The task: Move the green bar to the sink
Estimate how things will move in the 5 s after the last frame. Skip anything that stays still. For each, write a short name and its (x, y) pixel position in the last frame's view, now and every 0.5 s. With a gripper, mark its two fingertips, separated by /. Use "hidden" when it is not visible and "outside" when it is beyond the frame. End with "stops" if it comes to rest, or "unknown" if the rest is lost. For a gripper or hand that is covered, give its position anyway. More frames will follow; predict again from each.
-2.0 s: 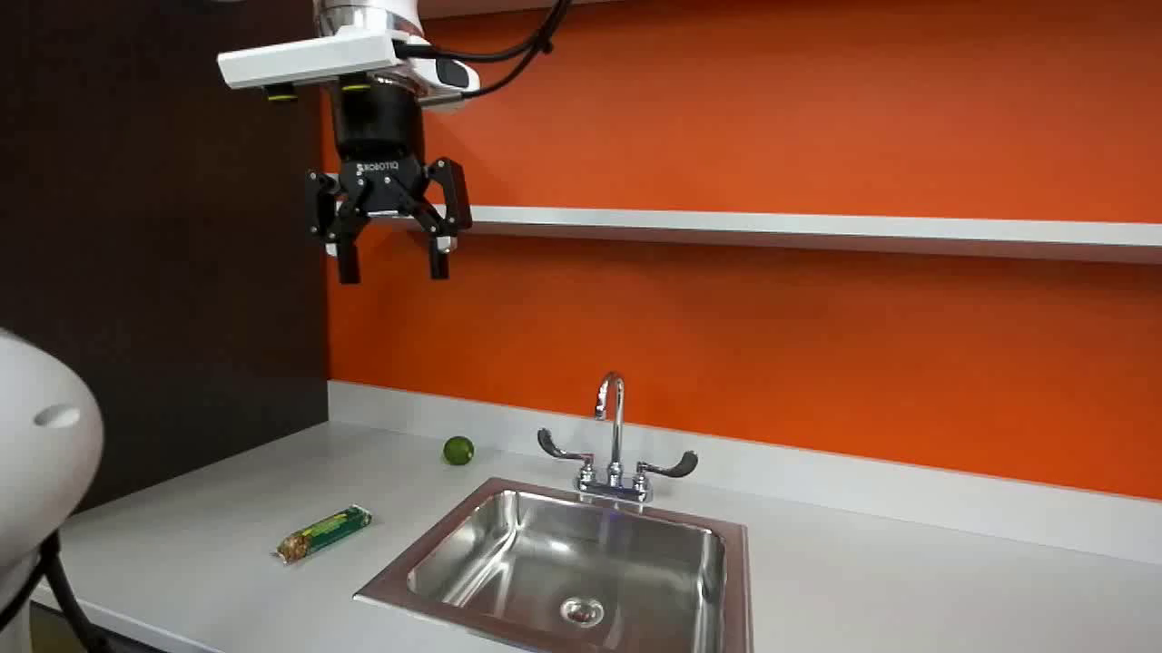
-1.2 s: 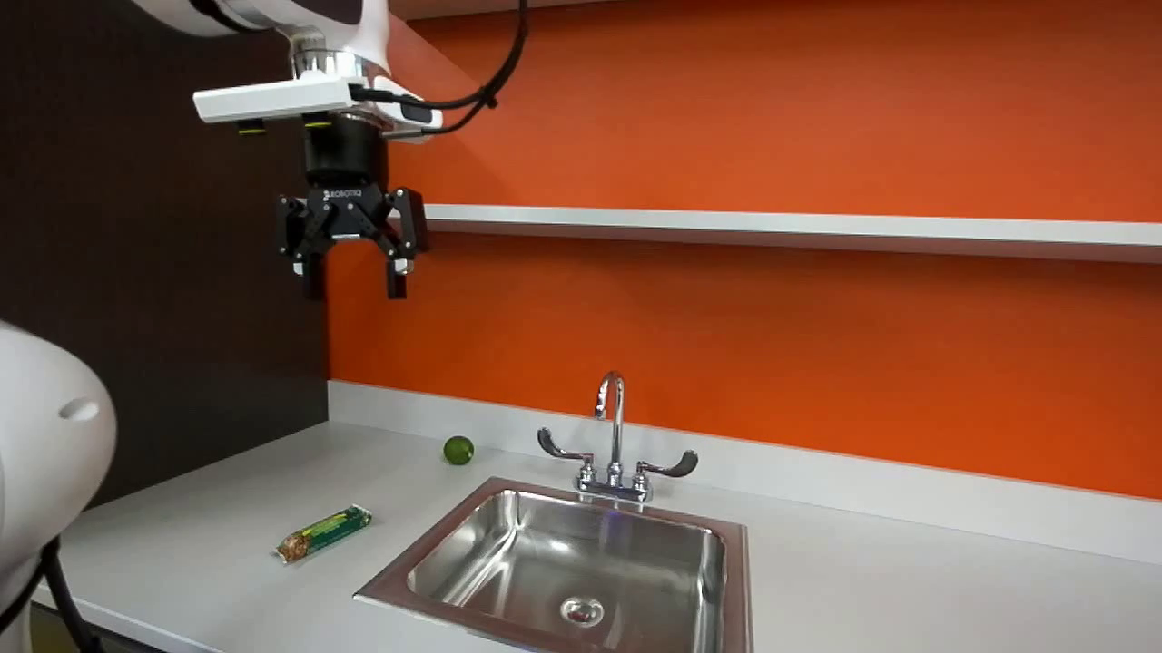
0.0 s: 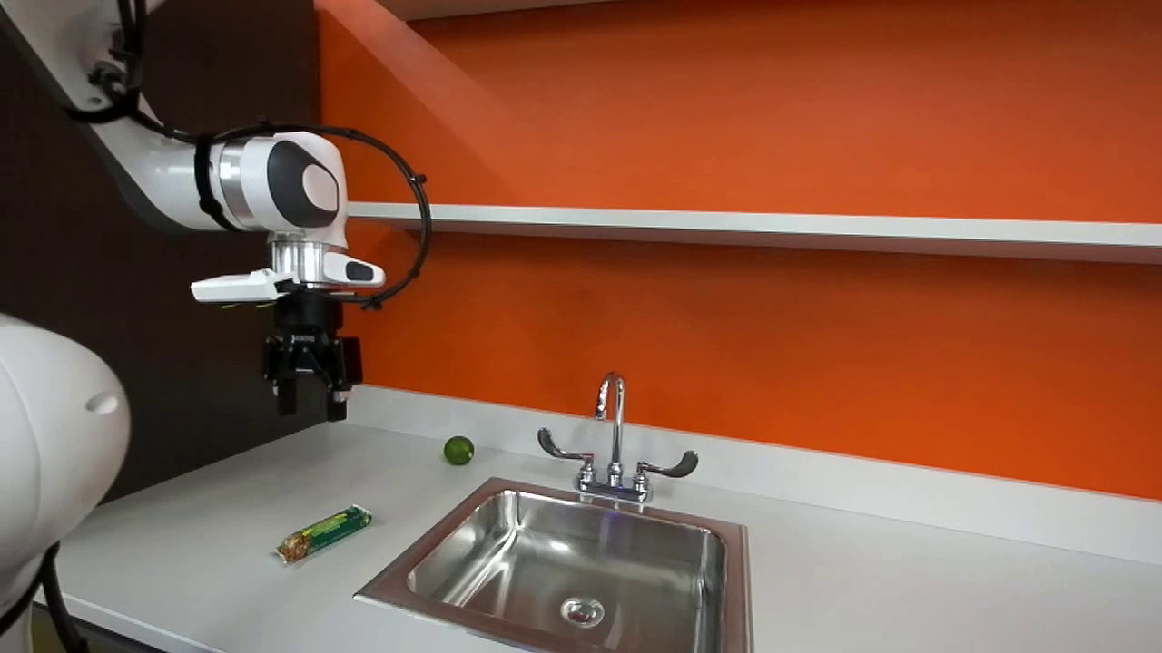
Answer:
gripper: (340, 419)/(291, 414) (322, 453)/(275, 445) (313, 484)/(268, 474) (329, 503)/(286, 493) (341, 514)/(301, 503) (348, 522)/(309, 511) (348, 529)/(311, 516) (347, 529)/(311, 515) (347, 533)/(311, 518) (344, 536)/(314, 524) (336, 540)/(320, 533)

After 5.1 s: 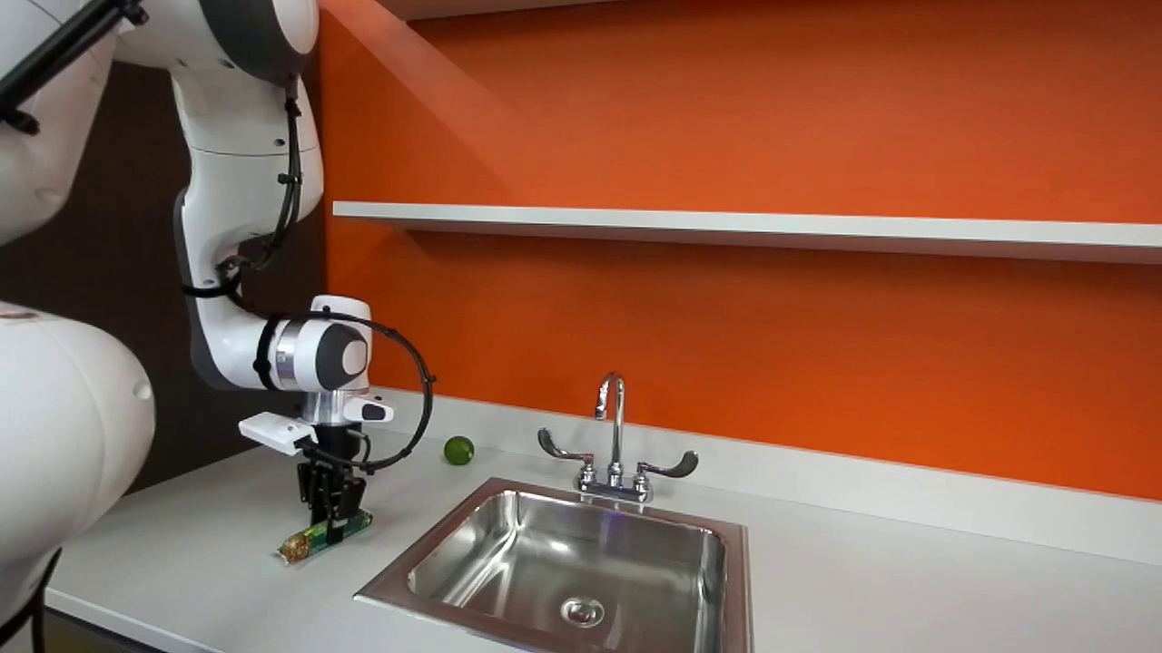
green snack bar: (323, 533) (339, 509) (354, 484) (403, 478) (469, 487) (489, 509) (510, 539) (518, 566) (519, 580) (519, 586) (516, 589)
gripper: (336, 540)/(320, 533) (354, 522)/(338, 515) (366, 490)/(349, 484) (415, 483)/(397, 477) (483, 496)/(463, 489) (500, 516)/(482, 509) (522, 547)/(504, 539) (529, 574)/(511, 565) (530, 588)/(513, 579) (530, 595)/(512, 585) (529, 599)/(511, 589)

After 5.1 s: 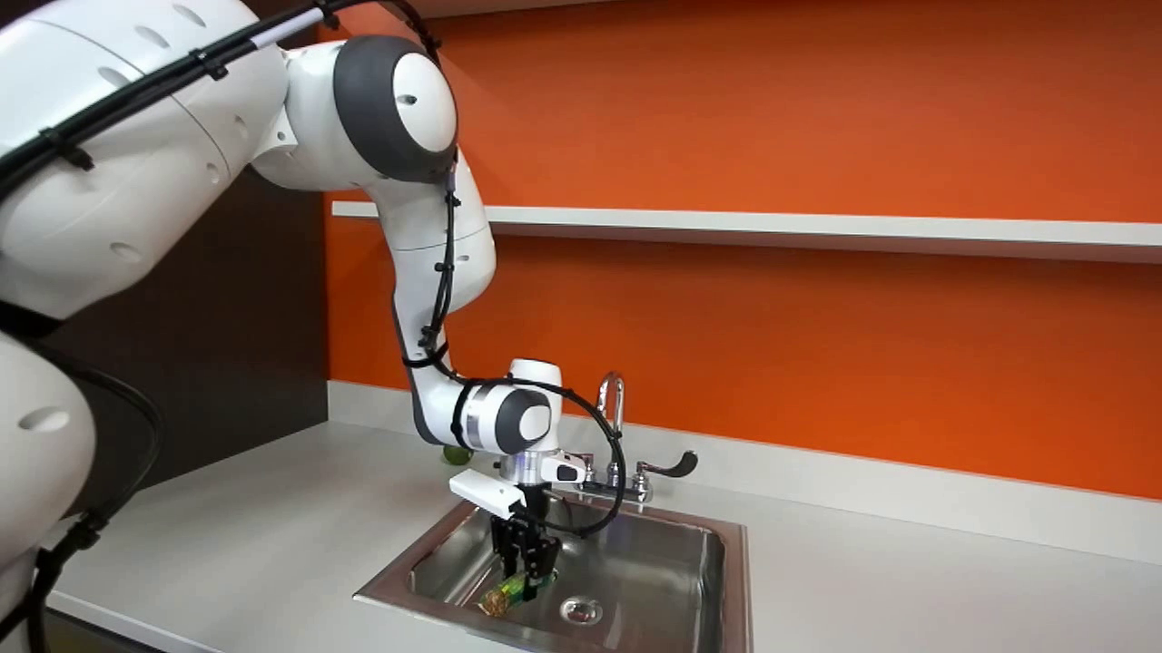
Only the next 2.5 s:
gripper: (531, 599)/(510, 587) (547, 588)/(510, 568) (556, 562)/(519, 542) (541, 539)/(498, 521) (509, 524)/(459, 512) (473, 510)/(414, 503)

